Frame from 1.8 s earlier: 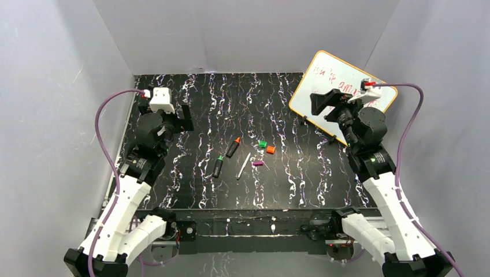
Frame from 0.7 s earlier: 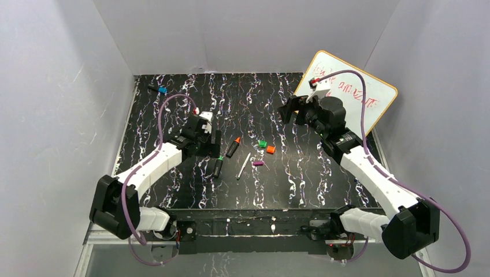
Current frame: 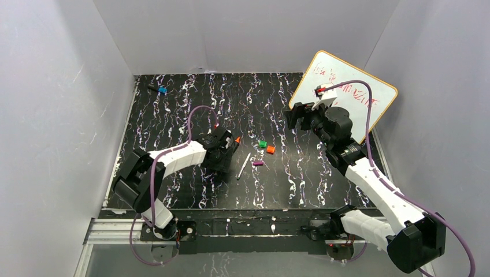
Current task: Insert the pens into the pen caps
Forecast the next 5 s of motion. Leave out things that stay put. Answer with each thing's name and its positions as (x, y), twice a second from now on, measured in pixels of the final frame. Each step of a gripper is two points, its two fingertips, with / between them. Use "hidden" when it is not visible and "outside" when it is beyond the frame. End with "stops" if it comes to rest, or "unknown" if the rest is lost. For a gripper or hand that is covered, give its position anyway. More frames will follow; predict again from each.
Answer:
robot's left gripper: (213, 168)/(225, 170) (220, 165)/(222, 165) (216, 149)/(219, 150) (216, 151)/(219, 152) (213, 147)/(216, 149) stops
robot's right gripper: (285, 111)/(307, 107) (286, 111)/(308, 107) (275, 120)/(296, 116) (253, 108)/(275, 102) (257, 102)/(264, 123) (259, 132)/(261, 146) (263, 138)/(264, 152) (261, 137)/(262, 149) (262, 140)/(262, 150) (260, 142)/(260, 149) (261, 139)/(260, 145)

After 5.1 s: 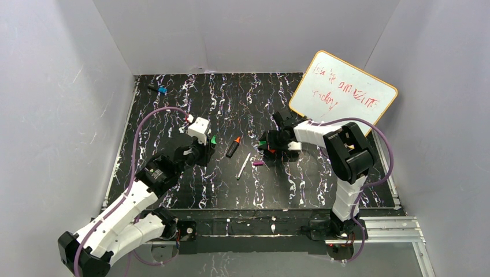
black highlighter with green tip: (209, 150) (212, 151) (228, 156) (227, 144) (227, 141) stops
green pen cap: (263, 144) (261, 113) (251, 102) (243, 110) (240, 115) (237, 119) (235, 121) stops
robot's left gripper: (210, 147)/(214, 148) (214, 148)/(217, 149) (232, 154)/(235, 156) (230, 138)/(232, 140) stops
robot's right gripper: (260, 141)/(260, 147) (258, 107)/(260, 113) (246, 104)/(248, 105) (239, 114)/(242, 113) (234, 120)/(238, 119) (232, 124)/(235, 123) stops

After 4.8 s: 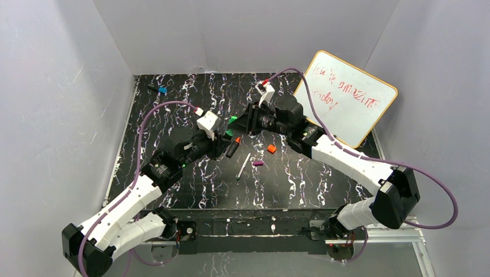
black highlighter with green tip: (224, 142) (223, 140) (222, 139) (222, 138) (228, 142) (236, 140) (241, 128) (234, 124) (229, 125) stops
green pen cap: (233, 121) (232, 122) (231, 123) (230, 124) (237, 128) (245, 125) (245, 114) (238, 110) (232, 111) stops
robot's left gripper: (227, 138)/(230, 140) (226, 137)/(229, 139) (228, 135)/(230, 137) (225, 134)/(228, 136) (233, 136)/(236, 139) (243, 136)/(245, 138) (243, 121)/(244, 124) (230, 118)/(232, 121) (230, 120)/(232, 123) stops
robot's right gripper: (228, 125)/(233, 124) (228, 127)/(232, 125) (227, 130)/(231, 128) (226, 130)/(231, 129) (228, 131)/(242, 122) (249, 142)/(261, 122) (259, 143)/(270, 121) (256, 132)/(254, 115) (238, 118)/(243, 96) (231, 112)/(238, 92) (230, 112)/(236, 93)

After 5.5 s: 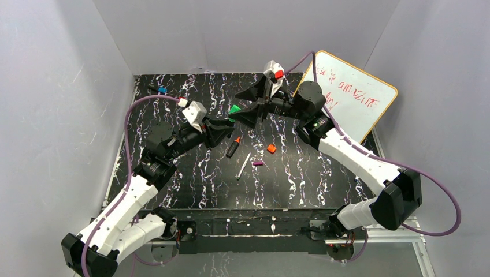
robot's right gripper: (229, 114)/(235, 95) (228, 112)/(232, 99) (228, 107)/(238, 92) (229, 94)/(239, 91) (226, 102)/(234, 99) (227, 103)/(231, 102) (227, 105)/(230, 104) (227, 108)/(229, 107) stops

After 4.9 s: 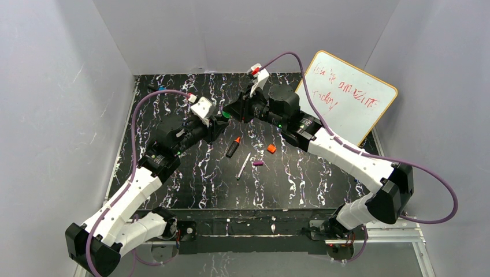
black highlighter with green tip: (221, 125) (220, 124) (219, 123) (218, 123) (216, 122) (215, 122) (214, 124) (212, 125) (212, 126) (209, 130) (207, 130)
green pen cap: (227, 114) (226, 113) (224, 112) (223, 112) (222, 111) (220, 110) (219, 113) (217, 114) (217, 115) (214, 118) (212, 117)
robot's left gripper: (224, 119)/(227, 121) (223, 117)/(226, 119) (222, 115)/(224, 117) (221, 115)/(224, 117) (220, 114)/(223, 116) (220, 114)/(223, 116) (219, 115)/(222, 117) (218, 117)/(221, 119) (216, 117)/(219, 119) (215, 117)/(218, 119) (211, 125)/(214, 127)
robot's right gripper: (224, 108)/(226, 107) (222, 107)/(225, 105) (221, 106)/(223, 104) (219, 106)/(222, 104) (219, 106)/(221, 104) (218, 106)/(220, 104) (217, 108)/(219, 105) (216, 110)/(218, 108) (214, 111)/(217, 109) (214, 111)/(216, 109) (210, 117)/(213, 114)

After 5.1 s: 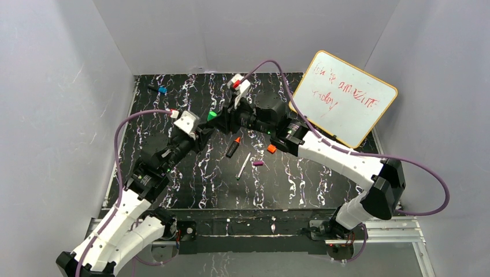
green pen cap: (212, 116) (214, 116) (214, 116) (215, 117) (215, 120) (214, 121) stops
robot's left gripper: (209, 125)/(213, 127) (214, 126)/(217, 128) (212, 125)/(215, 127) (212, 125)/(216, 128) (211, 126)/(220, 132) (215, 131)/(220, 134) (216, 131)/(220, 134) (216, 133)/(220, 136) (216, 133)/(220, 136) (215, 133)/(220, 136) (215, 128)/(220, 131)
robot's right gripper: (208, 122)/(214, 116) (206, 125)/(220, 113) (209, 124)/(211, 122) (210, 124)/(212, 122) (209, 129)/(212, 126) (208, 129)/(210, 126) (208, 129)/(210, 127) (204, 128)/(217, 114) (207, 121)/(214, 114) stops

